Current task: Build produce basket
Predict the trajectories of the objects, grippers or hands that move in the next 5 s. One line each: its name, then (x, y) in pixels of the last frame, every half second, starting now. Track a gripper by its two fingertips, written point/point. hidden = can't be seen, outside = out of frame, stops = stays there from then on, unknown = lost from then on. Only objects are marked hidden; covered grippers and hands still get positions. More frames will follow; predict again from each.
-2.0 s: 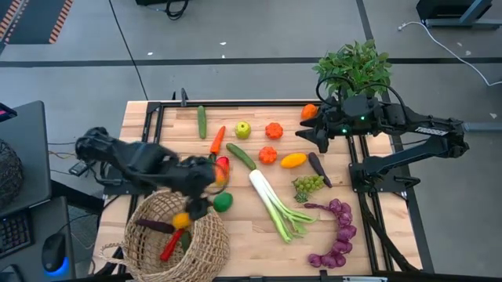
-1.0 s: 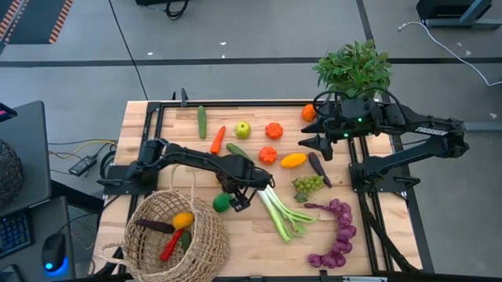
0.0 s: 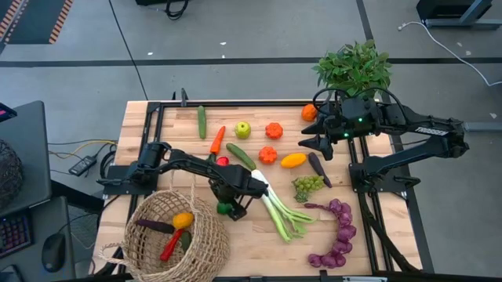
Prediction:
green lime: (225, 205) (230, 209) (233, 207) (226, 201) (210, 221) (195, 241) (178, 227) (181, 219) hidden hidden hidden
robot's left gripper: (218, 199)/(229, 214) (229, 202)/(238, 214) (236, 198)/(243, 208) (227, 190)/(233, 202) (210, 209)/(214, 223) (188, 234)/(191, 250) (163, 221)/(172, 234) (168, 210)/(179, 227) (197, 205)/(203, 221) (229, 169)/(229, 190) (241, 132)/(244, 158)
robot's right gripper: (299, 144)/(301, 133) (299, 144)/(301, 134) (299, 144)/(301, 133) (299, 145)/(302, 134) (299, 144)/(302, 133) (298, 142)/(302, 132) (297, 144)/(300, 134) (301, 148)/(306, 138) (299, 158)/(309, 146) (292, 166)/(299, 150) (296, 169)/(296, 152)

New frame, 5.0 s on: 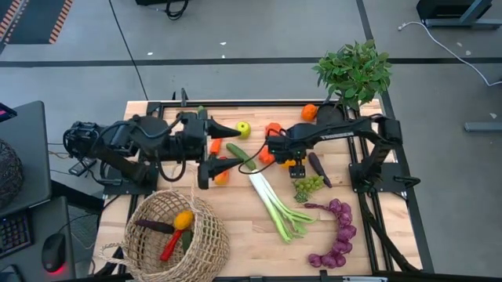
yellow mango: (293, 161) (293, 161) (294, 161) (289, 161) (264, 157) (253, 146) (253, 131) (250, 126) (243, 132) (238, 140) (211, 163)
robot's left gripper: (241, 132)/(244, 158) (237, 133)/(243, 154) (231, 130)/(241, 146) (233, 127)/(243, 140) (240, 124)/(249, 140) (240, 131)/(250, 147) (230, 128)/(243, 146) (240, 129)/(253, 145) (248, 127)/(262, 141) (245, 140)/(253, 151) (213, 162)/(219, 173)
robot's right gripper: (296, 169)/(296, 152) (292, 170)/(291, 155) (293, 169)/(291, 159) (285, 167)/(286, 157) (255, 161)/(257, 153) (248, 144)/(249, 137) (251, 132)/(251, 126) (245, 128)/(244, 122) (241, 130)/(238, 125) (243, 137)/(239, 131) (245, 140)/(240, 134)

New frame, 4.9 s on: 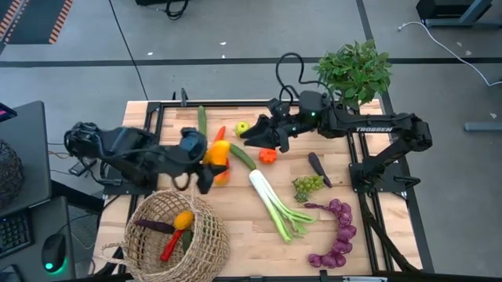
yellow mango: (217, 157) (190, 186) (169, 207) (180, 242) (178, 246) stops
dark purple eggplant: (318, 168) (318, 168) (318, 168) (318, 168) (318, 168) (318, 168) (318, 168) (318, 168) (310, 165) (289, 144) (282, 125)
robot's left gripper: (219, 157)/(226, 169) (195, 187)/(198, 200) (162, 209)/(167, 225) (172, 215)/(180, 231) (216, 185)/(220, 200) (250, 147)/(250, 164) (255, 141)/(253, 159) (255, 132)/(255, 150) (251, 106)/(257, 117) (245, 101)/(254, 107) (265, 109)/(273, 117)
robot's right gripper: (244, 140)/(240, 135) (247, 143)/(242, 138) (251, 151)/(244, 145) (253, 160)/(250, 155) (274, 170)/(278, 162) (300, 169)/(310, 162) (315, 173)/(326, 167) (312, 173)/(322, 167) (312, 171)/(314, 168) (282, 151)/(284, 148) (277, 132)/(277, 129)

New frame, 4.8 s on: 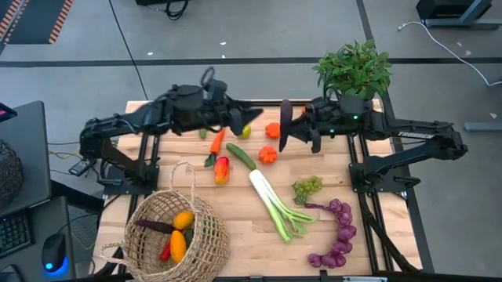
dark purple eggplant: (285, 124) (278, 128) (272, 132) (273, 131) (273, 131) (266, 129) (238, 143) (203, 191) (166, 206) (172, 207) (179, 208)
robot's left gripper: (255, 105)/(264, 111) (269, 114)/(278, 123) (267, 112)/(277, 123) (267, 109)/(277, 120) (277, 114)/(286, 124) (274, 114)/(279, 119) (246, 127)/(250, 133) (218, 180)/(219, 187) (182, 197)/(183, 207) (176, 192)/(176, 212) (195, 168)/(199, 187)
robot's right gripper: (281, 129)/(281, 126) (268, 140)/(268, 137) (269, 137)/(269, 134) (269, 136)/(268, 133) (269, 137)/(268, 134) (269, 140)/(268, 136) (271, 153)/(270, 144) (276, 162)/(273, 152) (275, 160)/(275, 153) stops

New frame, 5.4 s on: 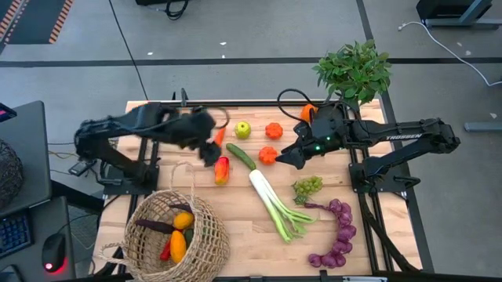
orange carrot with green leaves: (216, 145) (215, 145) (215, 145) (214, 145) (207, 140) (206, 139) (206, 140) (206, 140) (209, 143) (220, 139) (231, 136)
robot's left gripper: (210, 136)/(221, 148) (217, 136)/(230, 146) (218, 141)/(231, 148) (217, 144)/(229, 150) (216, 138)/(227, 144) (209, 133)/(220, 140) (209, 136)/(216, 140) (204, 135)/(214, 142) (207, 137)/(214, 143) (220, 140)/(224, 143) (232, 130)/(236, 135)
robot's right gripper: (276, 159)/(281, 153) (281, 168)/(283, 159) (291, 175)/(293, 164) (289, 161)/(294, 151) (289, 154)/(295, 146) (289, 149)/(296, 141) (289, 151)/(295, 144) (289, 156)/(295, 148) (289, 154)/(295, 146) (289, 154)/(295, 146) (290, 158)/(295, 150)

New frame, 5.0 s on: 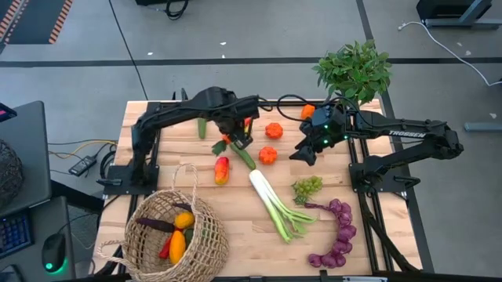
orange carrot with green leaves: (231, 136) (218, 154) (204, 172) (169, 193) (164, 218) (165, 232) stops
robot's left gripper: (232, 130)/(236, 135) (229, 152)/(233, 158) (200, 168)/(203, 174) (165, 194)/(167, 200) (156, 204)/(157, 213) (157, 212)/(159, 231) (190, 159)/(203, 168) (220, 125)/(234, 125) (208, 115)/(221, 108) (200, 113)/(214, 109) (183, 92)/(198, 91)
robot's right gripper: (290, 158)/(295, 150) (294, 172)/(296, 161) (294, 178)/(297, 167) (285, 169)/(291, 162) (281, 162)/(287, 159) (278, 167)/(284, 163) (277, 178)/(282, 170) (282, 190)/(283, 179) (283, 178)/(284, 168) (285, 173)/(287, 165) (290, 167)/(292, 158)

